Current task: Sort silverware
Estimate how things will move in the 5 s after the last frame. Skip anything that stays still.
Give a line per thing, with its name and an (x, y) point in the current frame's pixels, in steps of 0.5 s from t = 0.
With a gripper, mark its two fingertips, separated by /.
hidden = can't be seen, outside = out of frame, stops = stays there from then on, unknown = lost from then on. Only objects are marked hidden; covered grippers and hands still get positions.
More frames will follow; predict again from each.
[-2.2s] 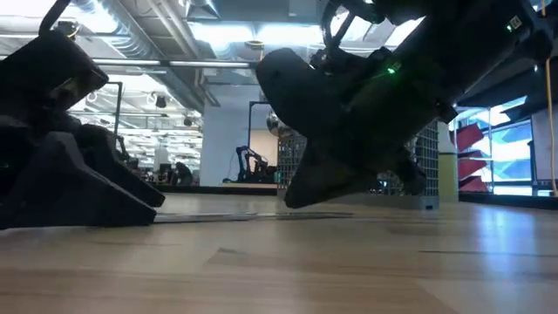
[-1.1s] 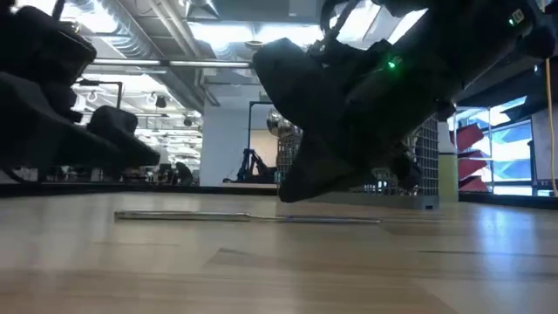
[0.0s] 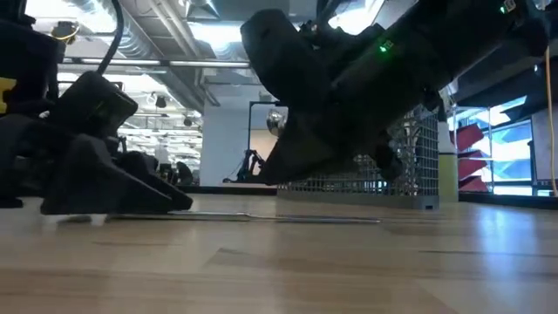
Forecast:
silver table knife: (248, 217) (248, 217) (248, 217) (248, 217) (248, 180) (248, 143) (272, 88) (281, 56) (281, 41) (281, 25) (279, 24)
left gripper: (171, 206)/(191, 203) (161, 211)/(186, 208) (168, 214)/(186, 208) (176, 214)/(184, 208) (178, 179)/(184, 174) (180, 144)/(183, 140) (212, 93)/(215, 89) (229, 63)/(232, 59) (236, 45)/(238, 42) (243, 28)/(245, 24) (244, 28)/(246, 24)
right gripper: (263, 183)/(261, 178) (262, 184)/(260, 179) (263, 184)/(261, 179) (211, 101)/(208, 94) (315, 59)/(318, 58) (418, 17)/(427, 22) (389, 64)/(389, 50) (360, 67)/(346, 57) (331, 42)/(302, 49) (303, 17)/(257, 42) (244, 12)/(259, 45)

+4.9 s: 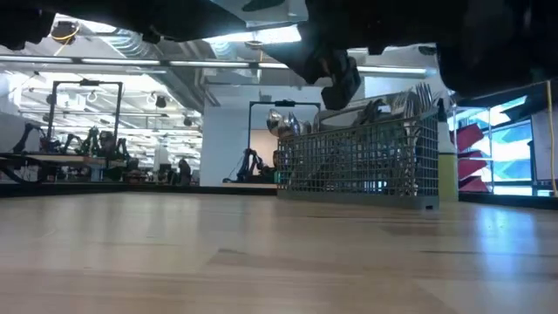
silver table knife: (279, 24) (277, 24) (269, 22) hidden (329, 90) (325, 128) (333, 134) (343, 138) (352, 144) stops
left gripper: (244, 28)/(246, 24) (244, 29)/(246, 24) (243, 31)/(245, 24) (220, 61)/(229, 49) (231, 89)/(237, 73) (235, 100)/(238, 83) (235, 103)/(238, 86) (200, 85)/(205, 68) (157, 62)/(163, 44) (150, 52)/(165, 52) (161, 51)/(186, 76)
right gripper: (243, 9)/(260, 46) (245, 23)/(255, 42) (244, 24)/(248, 32) outside (330, 77)/(336, 74) (326, 97)/(332, 96) (327, 94)/(338, 93) outside outside outside (426, 25)/(411, 40)

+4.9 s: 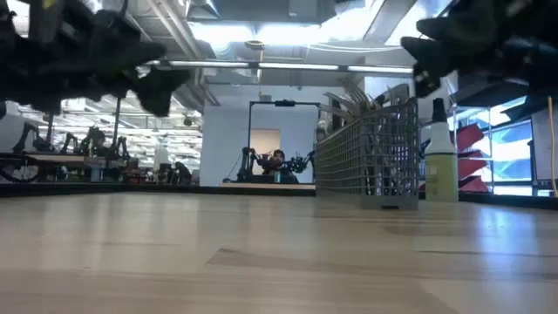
left gripper: (165, 51)/(189, 76) (145, 54)/(171, 74) (118, 39)/(146, 58) (119, 45)/(145, 62) (120, 50)/(144, 67) stops
right gripper: (418, 25)/(401, 42) (460, 22)/(448, 34) (499, 10)/(487, 19) outside outside outside outside outside outside outside outside

